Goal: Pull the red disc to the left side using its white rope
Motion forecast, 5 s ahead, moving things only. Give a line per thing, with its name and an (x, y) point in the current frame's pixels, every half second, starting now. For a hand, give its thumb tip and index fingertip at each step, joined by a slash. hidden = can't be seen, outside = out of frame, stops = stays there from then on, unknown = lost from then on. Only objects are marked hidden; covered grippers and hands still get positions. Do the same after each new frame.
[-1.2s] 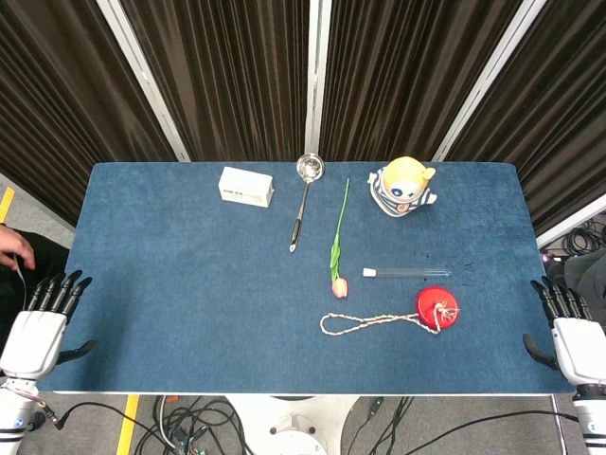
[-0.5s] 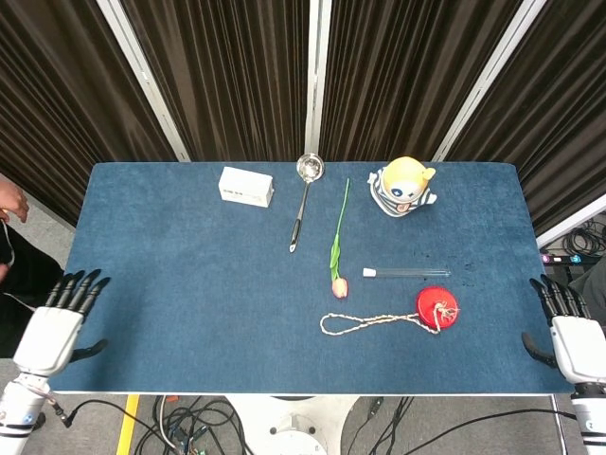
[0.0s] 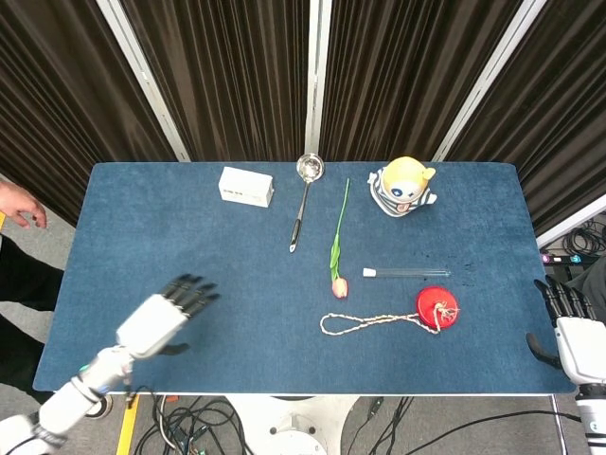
red disc: (437, 307) (437, 307) (437, 307) (437, 307) (437, 307) (437, 307) (437, 307) (429, 308) (413, 311) (413, 311) (380, 313)
white rope: (383, 321) (383, 321) (383, 321) (383, 321) (383, 321) (383, 321) (382, 320) (375, 322) (364, 326) (359, 324) (320, 313)
left robot hand: (188, 346)/(220, 296) (259, 365)/(307, 328) (287, 361)/(335, 325) (298, 355)/(340, 326) (305, 349)/(342, 329) (303, 348)/(339, 327) (302, 347)/(337, 326) (302, 346)/(335, 327) (303, 342)/(332, 325) (301, 329)/(311, 320) (259, 313)/(268, 305)
right robot hand: (528, 334)/(535, 280) (537, 334)/(546, 281) (542, 335)/(551, 282) (545, 334)/(557, 282) (548, 333)/(562, 281) (548, 332)/(561, 281) (547, 332)/(558, 281) (545, 333)/(556, 281) (543, 333)/(554, 281) (543, 332)/(552, 281) (538, 331)/(547, 279)
human hand: (27, 226)/(44, 227) (5, 279)/(12, 281) outside outside (5, 278)/(20, 276) outside (2, 297)/(9, 294) (2, 234)/(10, 236) (3, 275)/(17, 274) (1, 241)/(8, 243) (1, 205)/(6, 209)

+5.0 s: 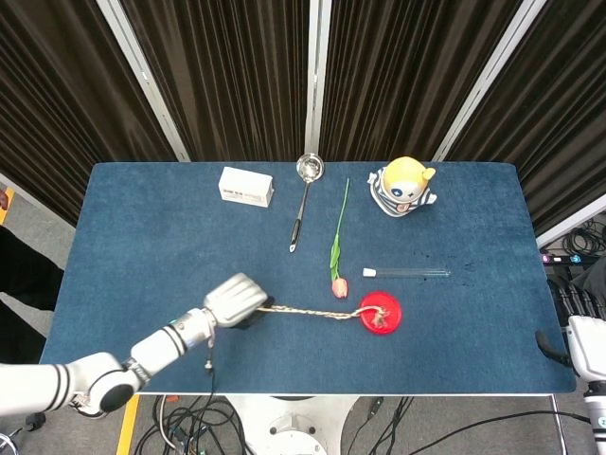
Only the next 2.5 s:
red disc: (380, 313) (295, 314) (209, 300) (168, 279) (162, 275) (163, 274)
white rope: (320, 313) (230, 307) (149, 271) (112, 247) (137, 259) (171, 274)
left robot hand: (259, 313)/(268, 305) (167, 306)/(174, 294) (93, 248)/(95, 237) (59, 223)/(59, 210) (126, 249)/(129, 237) (158, 277)/(168, 234)
right robot hand: (538, 331)/(547, 279) (531, 330)/(540, 278) (526, 329)/(534, 277) stops
human hand: (1, 205)/(6, 209) (11, 254)/(25, 256) (1, 280)/(6, 282) outside (4, 277)/(18, 276) (2, 280)/(11, 282)

